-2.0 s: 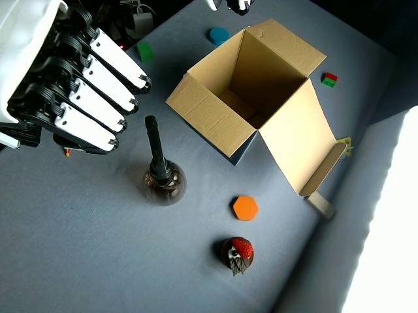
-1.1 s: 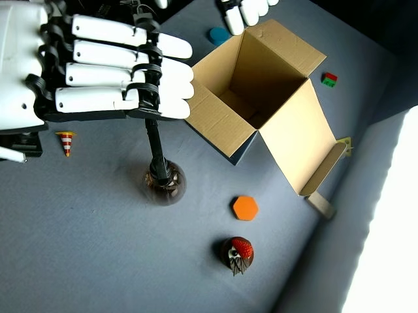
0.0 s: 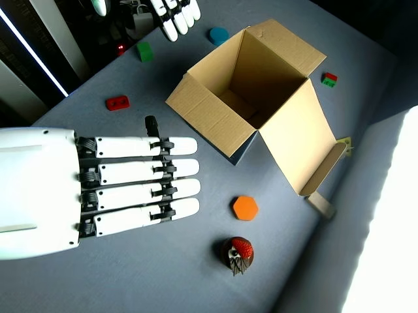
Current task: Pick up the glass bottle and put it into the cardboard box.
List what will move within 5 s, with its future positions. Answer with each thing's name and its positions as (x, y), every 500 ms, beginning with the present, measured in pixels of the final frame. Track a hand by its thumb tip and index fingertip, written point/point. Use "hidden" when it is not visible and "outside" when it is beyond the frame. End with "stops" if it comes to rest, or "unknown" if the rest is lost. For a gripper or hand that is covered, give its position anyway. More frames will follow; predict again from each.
brown glass spray bottle: (162, 171) (162, 171) (162, 171) (162, 171) (162, 171) (162, 171) (161, 170) (158, 170) (154, 173) (151, 165) (149, 123)
left robot hand: (121, 183)/(197, 145) (144, 181)/(214, 158) (160, 179)/(226, 167) (159, 181)/(227, 167) (158, 181)/(227, 167) (157, 181)/(226, 167) (155, 181)/(220, 168) (152, 182)/(198, 170) (147, 184)/(186, 174) (145, 181)/(186, 173) (138, 137)/(182, 121)
right robot hand: (102, 15)/(173, 40) (121, 34)/(186, 55) (110, 54)/(171, 78) (122, 62)/(178, 81) (129, 67)/(182, 80) (133, 69)/(184, 78) (135, 70)/(186, 77) stops

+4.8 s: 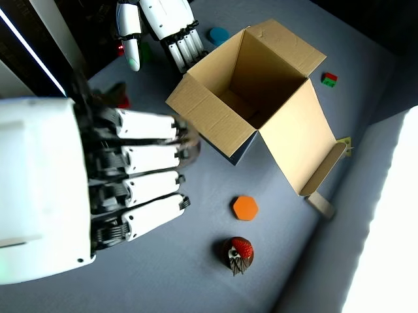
brown glass spray bottle: (147, 134) (153, 95) (201, 68) (237, 64) (251, 64) (262, 64) (257, 87) (255, 91) (252, 91) (249, 90) (245, 89)
open cardboard box: (253, 104) (253, 104) (253, 104) (260, 100) stops
left robot hand: (138, 149)/(183, 136) (138, 111)/(180, 86) (187, 76)/(224, 49) (234, 63)/(270, 44) (247, 59)/(276, 53) (257, 56)/(279, 63) (249, 87)/(275, 83) (247, 92)/(280, 82) (244, 77)/(285, 66) (241, 59)/(291, 48) (239, 41)/(297, 31)

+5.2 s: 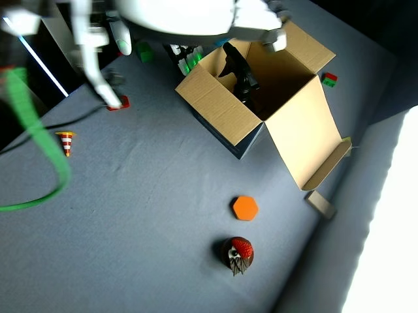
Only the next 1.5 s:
left robot hand: (221, 31)/(278, 16) (124, 42)/(183, 13) (112, 111)/(142, 46) (85, 108)/(145, 73)
right robot hand: (127, 54)/(187, 75) (131, 33)/(182, 68) (134, 13)/(163, 31) (136, 10)/(164, 11)

